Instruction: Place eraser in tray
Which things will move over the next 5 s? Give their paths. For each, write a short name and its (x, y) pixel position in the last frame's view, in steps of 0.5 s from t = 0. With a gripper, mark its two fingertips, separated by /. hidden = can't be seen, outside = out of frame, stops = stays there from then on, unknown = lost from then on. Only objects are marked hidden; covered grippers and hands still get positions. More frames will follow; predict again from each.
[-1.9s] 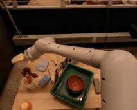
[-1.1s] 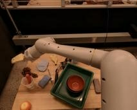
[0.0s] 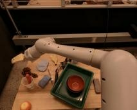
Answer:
robot's right gripper: (30, 61)/(13, 62) (30, 60)/(13, 61) (39, 53)/(20, 54) (56, 48)/(35, 48) (61, 50)/(39, 48) (61, 51)/(39, 48) (63, 49)/(42, 49) (79, 52)/(59, 50) (100, 60)/(80, 55) (107, 63)/(87, 56) (107, 63)/(87, 56)

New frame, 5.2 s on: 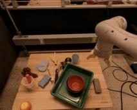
robot's right gripper: (108, 66)/(89, 59) (105, 78)/(89, 69) (106, 86)/(94, 74) (106, 86)/(94, 74) (109, 84)/(98, 73) (109, 83)/(98, 74) (109, 84)/(96, 80) (108, 84)/(95, 82) (103, 86)/(91, 87) stops

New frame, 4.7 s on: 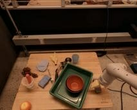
gray rectangular eraser: (97, 86) (97, 86) (96, 86) (96, 86) (99, 83) (101, 80) (103, 74) (97, 71) (87, 75) (84, 79) (84, 75)
robot's right gripper: (104, 87)/(91, 87) (103, 86)/(90, 87) (102, 86)/(91, 87) (97, 87)/(95, 87) (97, 87)/(96, 87) (98, 85)/(98, 85) (103, 75)/(102, 75) (98, 69)/(98, 69) (87, 78)/(86, 78) (84, 82)/(84, 82) (84, 77)/(83, 78)

